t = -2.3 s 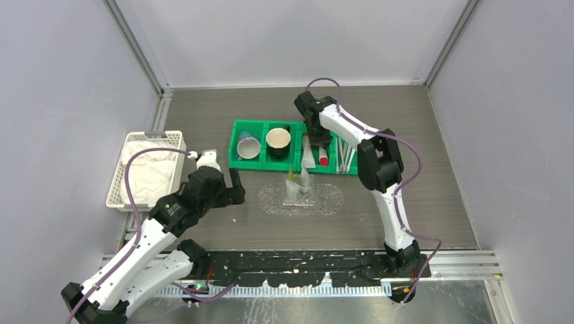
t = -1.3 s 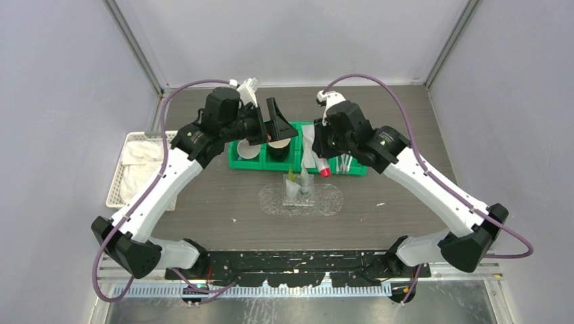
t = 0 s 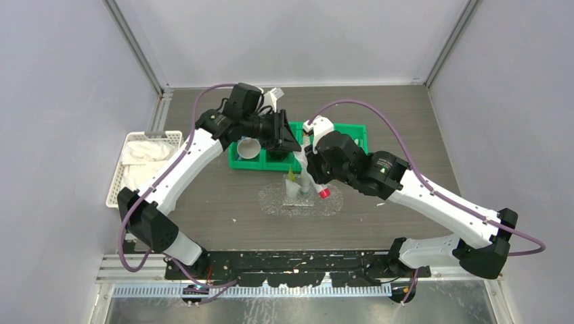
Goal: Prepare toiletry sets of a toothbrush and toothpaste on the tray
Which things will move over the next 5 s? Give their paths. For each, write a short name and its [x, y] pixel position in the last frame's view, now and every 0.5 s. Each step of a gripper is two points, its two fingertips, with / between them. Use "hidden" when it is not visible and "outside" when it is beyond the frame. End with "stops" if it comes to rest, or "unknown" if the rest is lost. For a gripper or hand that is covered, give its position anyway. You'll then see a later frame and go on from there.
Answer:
red-capped toothpaste tube: [312, 175] [311, 176] [311, 177] [310, 178] [308, 177] [312, 183] [315, 192] [310, 188] stops
robot's left gripper: [296, 150]/[301, 149] [296, 155]/[300, 154] [300, 156]/[301, 156] [303, 157]/[303, 157] [308, 156]/[308, 156] [308, 172]/[309, 173] [314, 183]/[314, 183] [305, 171]/[306, 172] stops
robot's right gripper: [309, 169]/[313, 166] [308, 169]/[311, 167] [307, 170]/[311, 168] [304, 172]/[312, 167] [314, 169]/[328, 162] [363, 158]/[385, 158] [358, 169]/[379, 168] [351, 172]/[372, 171] [349, 174]/[369, 173] [346, 176]/[366, 175] [345, 178]/[365, 177]

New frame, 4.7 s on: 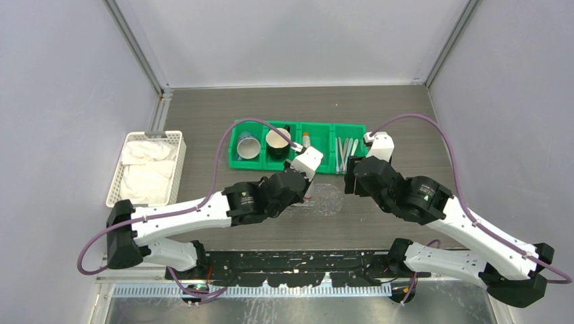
robot's left gripper: [307, 176]/[308, 176] [304, 174]/[305, 175] [306, 176]/[307, 177] [306, 179]/[307, 179] [304, 180]/[308, 183] [284, 162]/[313, 177] [233, 160]/[261, 161] [234, 162]/[256, 159] [234, 167]/[256, 164] stops
robot's right gripper: [346, 177]/[366, 175] [345, 178]/[365, 176] [345, 179]/[364, 177] [344, 179]/[364, 177] [343, 179]/[362, 178] [345, 173]/[364, 174] [338, 151]/[351, 154] [293, 119]/[305, 118] [288, 140]/[300, 137] [287, 142]/[290, 141] [288, 137]/[290, 136]

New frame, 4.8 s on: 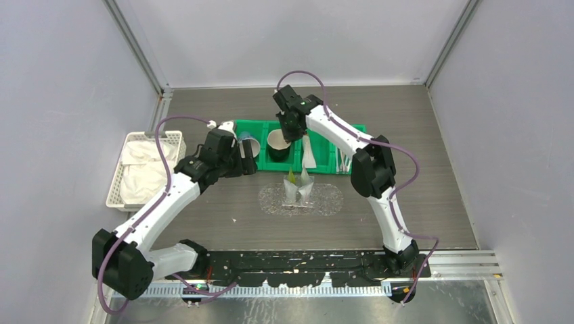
black mug with cream interior: [279, 144] [316, 135] [343, 166] [339, 188] [330, 187] [328, 189] stops
robot's left gripper: [235, 169]/[256, 166] [234, 168]/[255, 165] [234, 169]/[254, 166] [234, 169]/[254, 166] [234, 170]/[253, 167] [235, 171]/[254, 168] [235, 172]/[254, 169] [235, 172]/[254, 169] [234, 162]/[248, 160] [239, 142]/[255, 145] [231, 141]/[242, 142]
robot's right gripper: [288, 142]/[290, 141] [313, 108]/[315, 108] [363, 181]/[365, 181] [341, 181]/[343, 180] [338, 183]/[340, 183] [339, 186]/[341, 186] [337, 190]/[340, 189] [334, 188]/[345, 186] [351, 158]/[363, 158] [347, 171]/[359, 171] [348, 176]/[359, 175]

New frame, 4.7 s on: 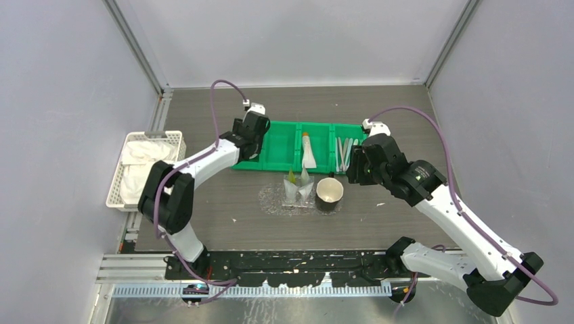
blue mug with white interior: [248, 146] [248, 140] [251, 132] [257, 149] [261, 177] [267, 183] [269, 184] [269, 186] stops
robot's left gripper: [237, 141]/[251, 144] [236, 137]/[237, 137] [241, 131]/[242, 131] [243, 148]/[244, 148] [247, 178]/[248, 178] [254, 185]/[255, 185] [257, 185]/[258, 185] [256, 187]/[258, 187] [257, 184]/[259, 184] [258, 188]/[260, 188] [254, 193]/[265, 192]
robot's right gripper: [348, 173]/[359, 172] [348, 176]/[359, 176] [346, 177]/[356, 176] [355, 178]/[365, 178] [356, 186]/[366, 186] [356, 190]/[365, 189] stops

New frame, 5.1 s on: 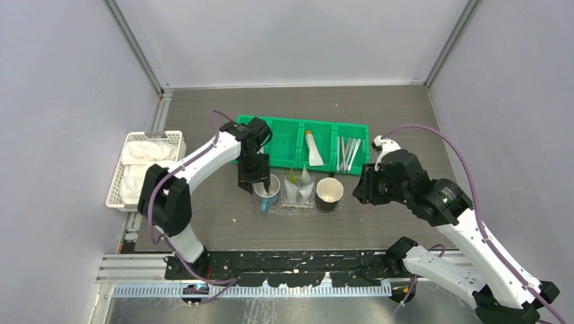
pink toothbrush: [343, 154] [343, 154] [343, 154] [343, 154] [345, 155] [345, 155] [350, 153] [354, 193] [337, 193] [328, 183] [336, 195]
robot's left gripper: [253, 193]/[267, 191] [244, 165]/[272, 161] [230, 178]/[257, 174] [228, 180]/[255, 176] [231, 179]/[258, 176] [235, 177]/[261, 174] [235, 177]/[261, 174] [250, 162]/[275, 158] [255, 160]/[279, 157] [251, 168]/[273, 164] [249, 169]/[272, 165]
robot's right gripper: [354, 193]/[363, 192] [356, 181]/[365, 181] [349, 153]/[353, 154] [341, 142]/[346, 143] [340, 151]/[345, 152] [342, 153]/[345, 154] [349, 142]/[352, 142] [343, 190]/[346, 189] [332, 197]/[335, 197] [320, 196]/[323, 196] [331, 201]/[334, 201]

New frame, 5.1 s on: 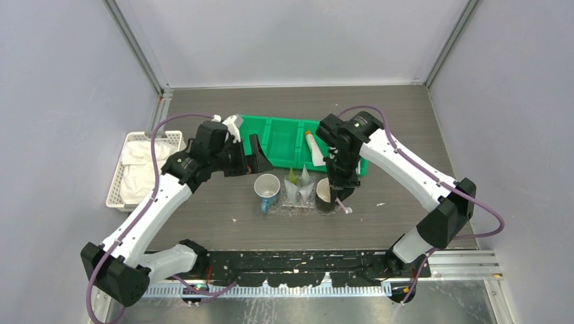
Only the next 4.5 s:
pink toothbrush: [337, 197] [335, 198] [332, 198] [329, 197] stops
robot's left gripper: [249, 169]/[272, 166] [248, 171]/[270, 167] [244, 172]/[266, 167] [244, 172]/[265, 167] [238, 175]/[261, 170] [235, 178]/[258, 173] stops
robot's right gripper: [333, 203]/[336, 203] [335, 208]/[338, 208] [331, 197]/[335, 197] [326, 186]/[336, 187] [340, 160]/[345, 162] [347, 148]/[353, 152] [346, 154]/[352, 158] [346, 160]/[352, 163] [344, 162]/[345, 163] [353, 125]/[354, 125]

